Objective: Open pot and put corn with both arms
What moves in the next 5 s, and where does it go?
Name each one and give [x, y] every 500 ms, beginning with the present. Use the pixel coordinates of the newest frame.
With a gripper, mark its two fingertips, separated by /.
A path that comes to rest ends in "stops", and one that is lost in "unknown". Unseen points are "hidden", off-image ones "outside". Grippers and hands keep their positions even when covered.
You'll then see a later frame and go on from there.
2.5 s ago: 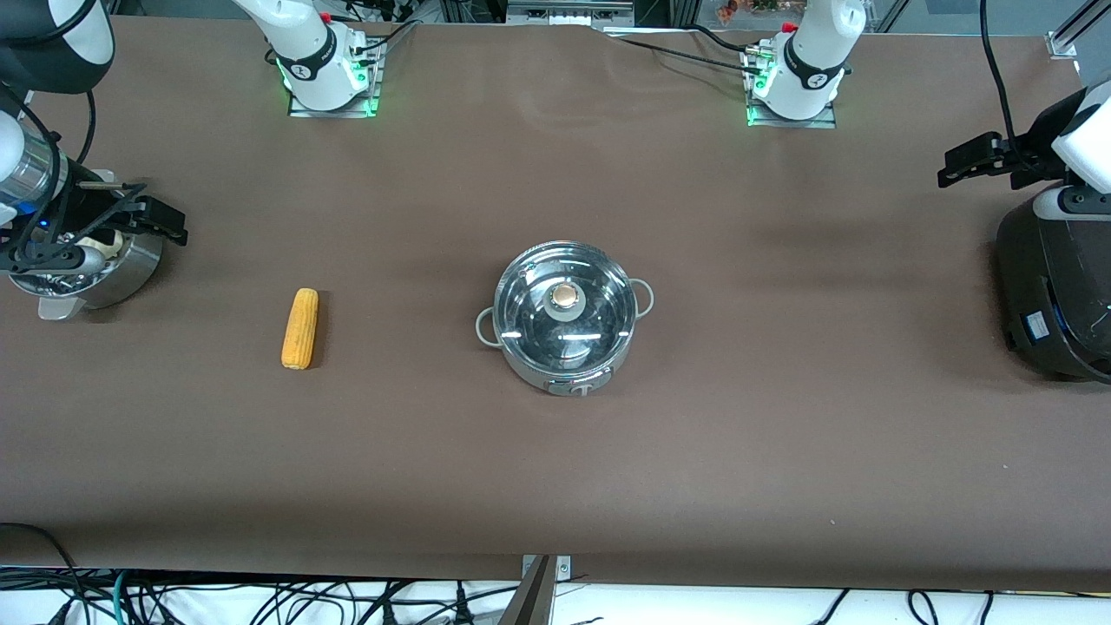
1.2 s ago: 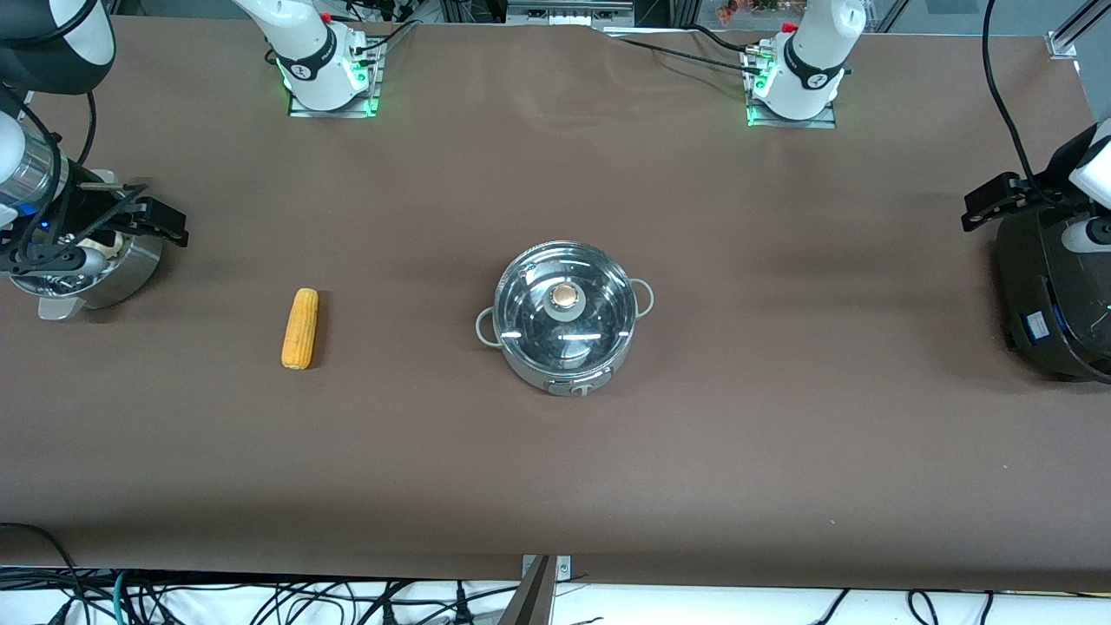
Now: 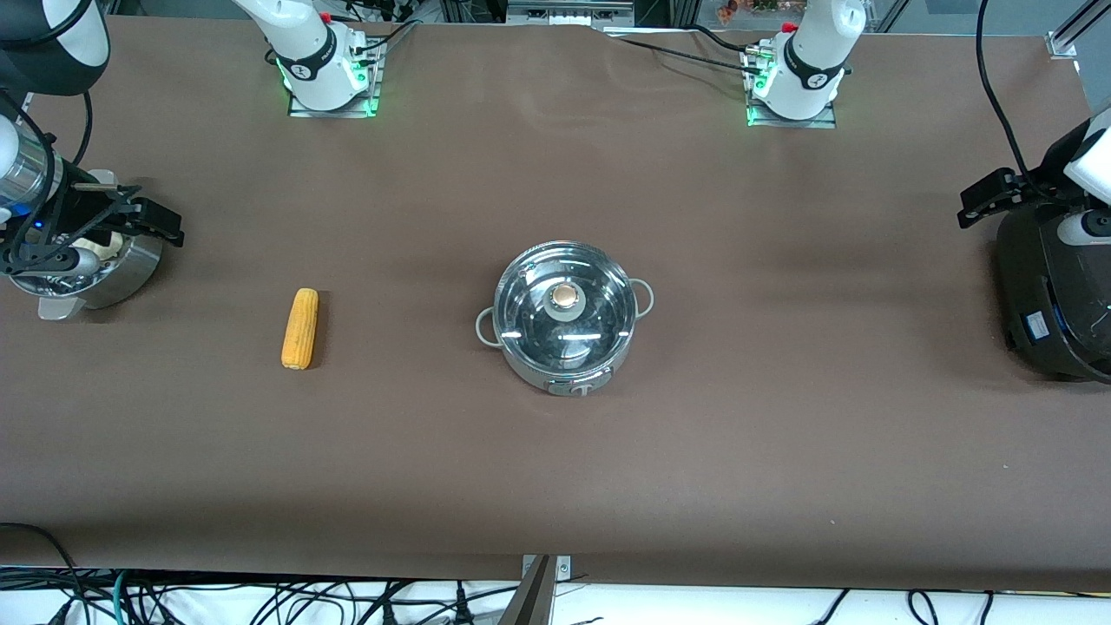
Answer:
yellow corn cob: [300, 328] [300, 328] [300, 328] [300, 328] [300, 328] [300, 328] [305, 327] [279, 313] [248, 297] [222, 283] [260, 278]
robot's left gripper: [963, 221]/[1035, 218] [963, 221]/[1035, 218] [961, 221]/[1033, 218] [929, 215]/[997, 214] [878, 205]/[945, 204] [711, 243]/[772, 235] [594, 286]/[648, 272] [552, 297]/[602, 280] [537, 299]/[587, 285] [544, 300]/[580, 290] [549, 300]/[575, 292]
robot's right gripper: [111, 240]/[178, 241] [144, 256]/[207, 255] [179, 290]/[236, 289] [235, 318]/[284, 317] [260, 325]/[305, 325] [271, 333]/[315, 332] [293, 334]/[317, 333] [279, 329]/[300, 328] [237, 308]/[256, 306] [211, 291]/[232, 289] [274, 281]/[296, 280]

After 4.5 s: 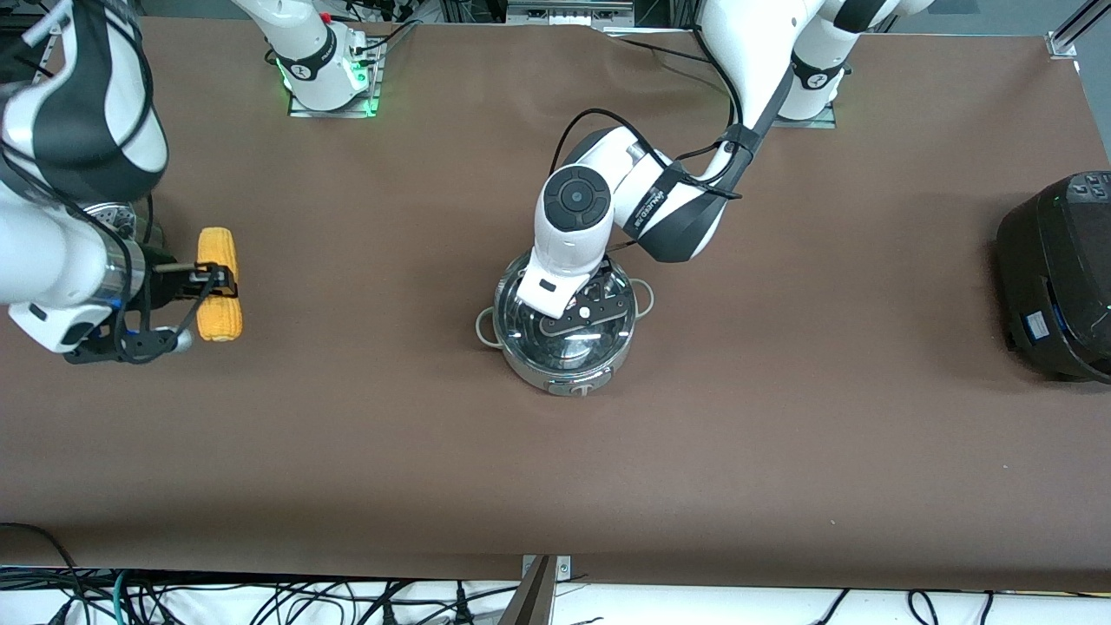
yellow corn cob: [219, 283] [257, 278] [296, 273] [384, 275] [523, 284] [558, 303] [562, 317] stops
glass pot lid with knob: [564, 307] [582, 304] [599, 301] [712, 306] [833, 307] [860, 330] [845, 338] stops
robot's left gripper: [542, 300]/[582, 289] [549, 300]/[575, 292] [571, 288]/[599, 280] [709, 295]/[740, 289] [833, 298]/[863, 299] [854, 319]/[880, 323] [836, 329]/[860, 333] [834, 329]/[866, 334] [850, 313]/[899, 320] [915, 272]/[973, 281] [982, 213]/[1053, 224]
robot's right gripper: [212, 293]/[233, 291] [269, 281]/[290, 280] [294, 282]/[316, 281] [388, 284]/[409, 284] [514, 292]/[533, 290] [551, 307]/[568, 304] [556, 313]/[572, 311] [545, 317]/[578, 312] [509, 308]/[562, 302] [330, 263]/[396, 254] [135, 279]/[207, 275]

